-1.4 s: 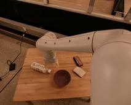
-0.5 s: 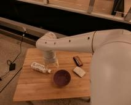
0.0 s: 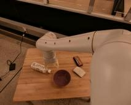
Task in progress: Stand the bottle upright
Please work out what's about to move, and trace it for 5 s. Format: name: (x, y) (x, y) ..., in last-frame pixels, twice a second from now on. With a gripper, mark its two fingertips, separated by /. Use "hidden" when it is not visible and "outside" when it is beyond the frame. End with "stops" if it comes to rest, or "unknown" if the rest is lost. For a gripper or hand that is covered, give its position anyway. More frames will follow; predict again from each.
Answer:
robot's right gripper: (46, 69)/(59, 67) (46, 69)/(59, 67) (46, 69)/(59, 67) (46, 69)/(59, 67) (46, 69)/(59, 67) (46, 69)/(59, 67) (46, 69)/(59, 67) (46, 69)/(59, 67) (46, 70)/(58, 66) (47, 69)/(56, 63) (45, 70)/(52, 63)

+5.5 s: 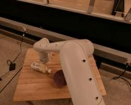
white plastic bottle: (40, 68) (40, 68) (41, 66) (44, 65) (47, 64) (50, 63) (52, 62) (53, 62) (53, 61) hidden hidden
robot's right gripper: (43, 72)/(49, 64) (41, 72)/(46, 64) (44, 71)/(46, 66) (49, 67)/(49, 66) (53, 65)/(53, 64) (56, 63)/(55, 63) (56, 63)/(56, 62) (58, 63)/(56, 61) (59, 62)/(55, 55) (59, 64)/(55, 57) (59, 65)/(54, 58)

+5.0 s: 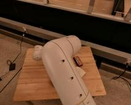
robot's right gripper: (59, 65)/(54, 58) (57, 64)/(54, 57) (57, 61)/(54, 53) (55, 58)/(53, 50) (54, 58)/(56, 50) (54, 58)/(56, 50) (55, 59)/(57, 50) (56, 59)/(59, 50) (55, 59)/(59, 50) (52, 59)/(58, 52) (50, 59)/(57, 52)

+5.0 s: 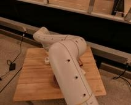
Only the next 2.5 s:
robot's right gripper: (50, 59)/(57, 52) (48, 60)/(55, 54) (46, 61)/(54, 56) (44, 62)/(52, 57) (42, 62)/(50, 56) (42, 63)/(49, 58)

